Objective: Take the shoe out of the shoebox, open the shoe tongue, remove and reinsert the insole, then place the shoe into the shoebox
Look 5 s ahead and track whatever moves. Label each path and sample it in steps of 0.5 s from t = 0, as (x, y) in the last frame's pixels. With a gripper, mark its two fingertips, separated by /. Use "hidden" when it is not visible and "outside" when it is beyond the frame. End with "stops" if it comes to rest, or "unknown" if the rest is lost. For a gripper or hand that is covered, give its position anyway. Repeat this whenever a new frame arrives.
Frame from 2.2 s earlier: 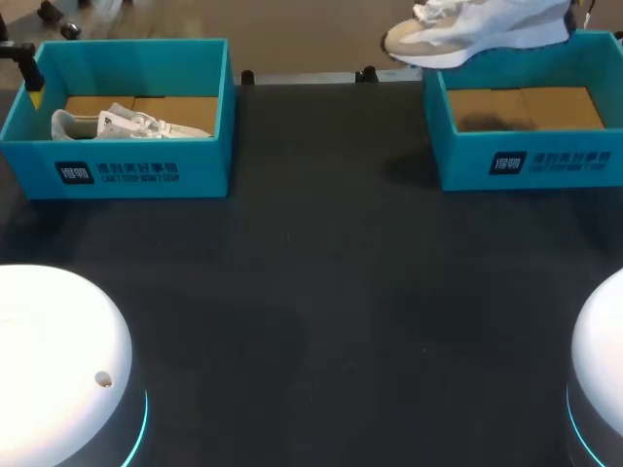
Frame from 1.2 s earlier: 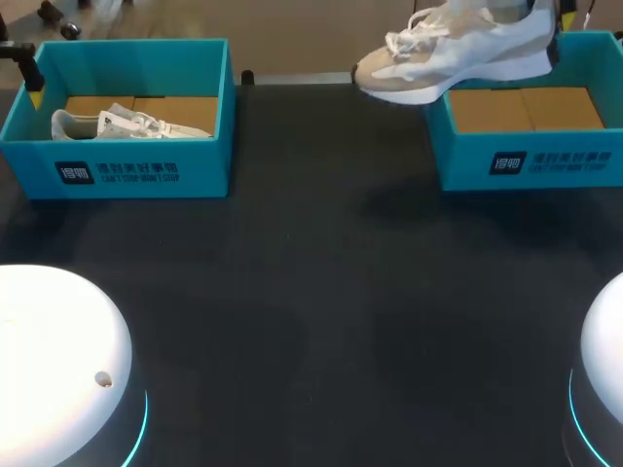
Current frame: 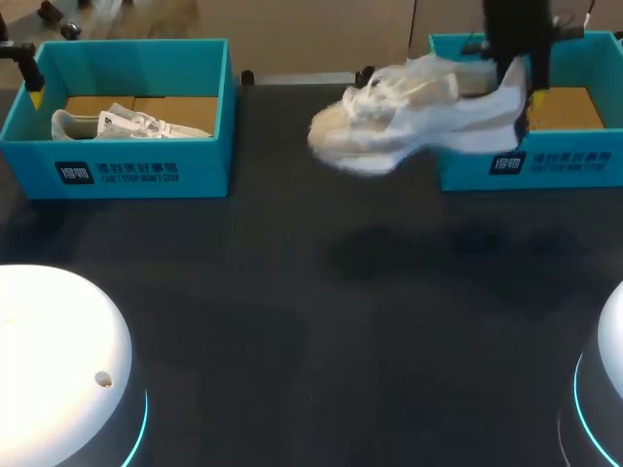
white and beige sneaker: (417, 113) (389, 169) (366, 207) (338, 236) (303, 280) (288, 306) (282, 322) (286, 327) (291, 330) stops
black insole with white logo: (428, 117) (401, 171) (378, 210) (349, 240) (315, 282) (300, 306) (293, 322) (297, 326) (302, 329) stops
robot's right gripper: (521, 107)/(533, 106) (487, 182)/(499, 181) (482, 193)/(495, 192) (442, 232)/(455, 231) (412, 263)/(423, 262) (393, 289)/(404, 288) (376, 308)/(386, 307) (380, 313)/(390, 313) (383, 321)/(393, 320) (376, 328)/(400, 329) (349, 316)/(407, 317)

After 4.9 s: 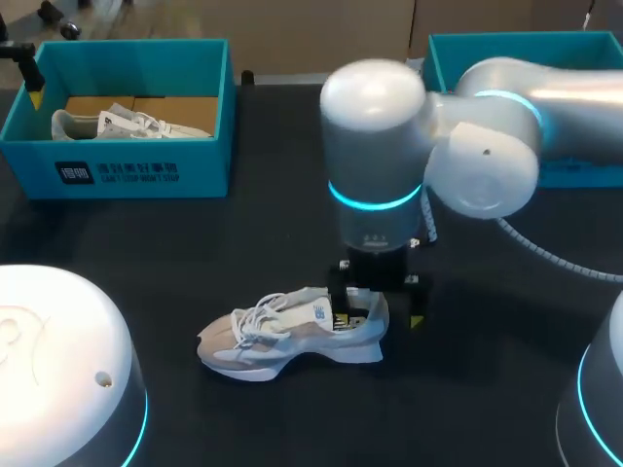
robot's right gripper: (351, 323)/(407, 324) (357, 299)/(416, 290) (382, 299)/(427, 276) (411, 299)/(434, 267) (442, 308)/(435, 270) (487, 322)/(472, 272) (478, 324)/(468, 278) (445, 336)/(440, 288) (422, 336)/(418, 290) (395, 340)/(391, 295) (378, 347)/(373, 301)

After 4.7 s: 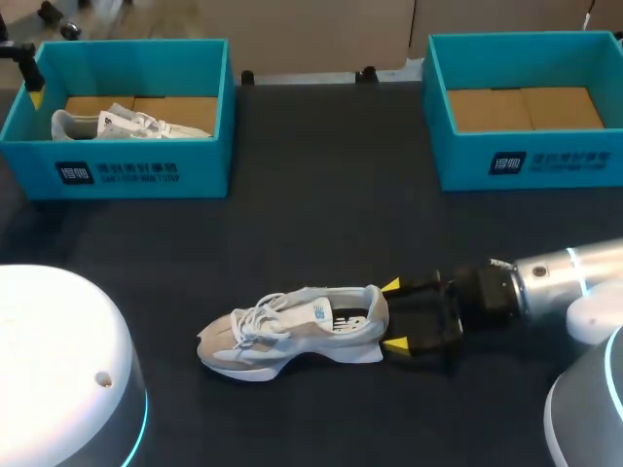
robot's left gripper: (36, 106)/outside (36, 106)/outside (36, 106)/outside (36, 106)/outside (36, 106)/outside (36, 106)/outside (36, 106)/outside (73, 121)/(16, 132) (79, 131)/(28, 155) (111, 160)/(83, 194) (133, 201)/(136, 235)
robot's right gripper: (385, 344)/(381, 299) (373, 347)/(368, 302) (362, 349)/(356, 304) (354, 352)/(346, 308) (350, 349)/(345, 309) (356, 345)/(354, 304) stops

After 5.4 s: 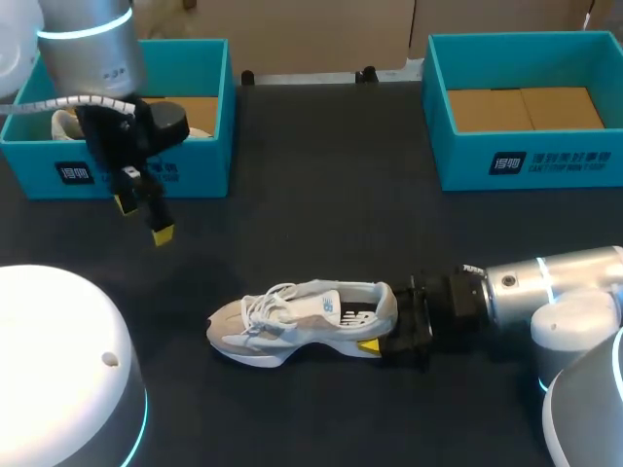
robot's left gripper: (133, 213)/(162, 241) (173, 256)/(226, 270) (198, 264)/(258, 258) (245, 283)/(303, 276) (276, 292)/(333, 290) (295, 299)/(349, 302) (285, 305)/(336, 313) (284, 304)/(323, 312) (297, 303)/(306, 304) (283, 293)/(286, 293) (235, 301)/(237, 300)

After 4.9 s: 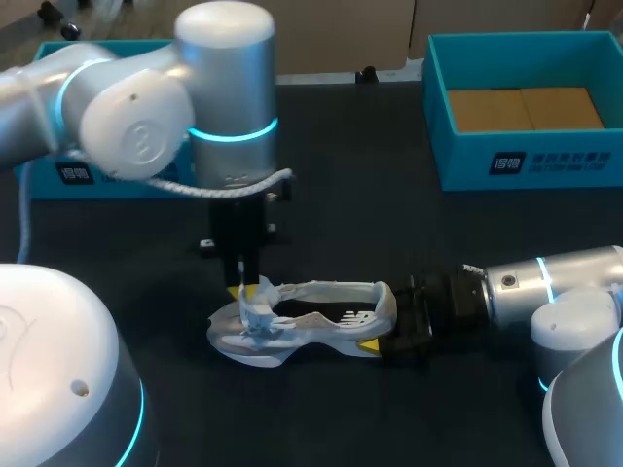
robot's left gripper: (244, 296)/(247, 296) (218, 314)/(221, 314) (199, 320)/(234, 309) (202, 294)/(254, 283) (244, 251)/(276, 255) (291, 242)/(292, 243) (310, 234)/(311, 235) (327, 255)/(327, 256) (330, 263)/(330, 264) (341, 303)/(341, 304) (342, 303)/(342, 304)

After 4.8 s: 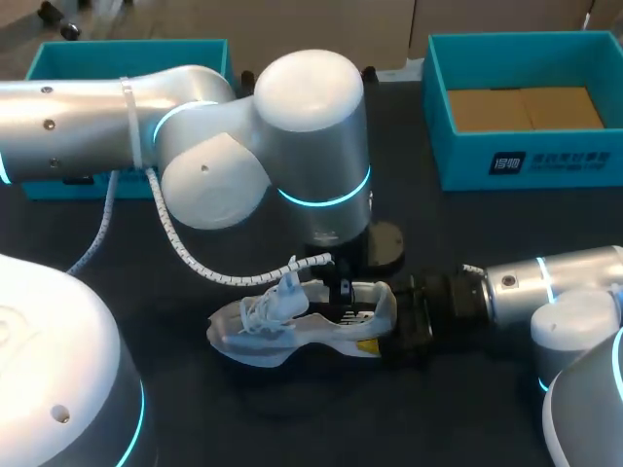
robot's left gripper: (344, 304)/(344, 305) (343, 301)/(343, 302) (342, 315)/(342, 316) (336, 322)/(336, 323) (333, 323)/(333, 323) (336, 319)/(336, 320) (324, 332)/(324, 333) (322, 331)/(322, 339) (326, 317)/(326, 339) (328, 302)/(329, 311) (328, 301)/(328, 304)

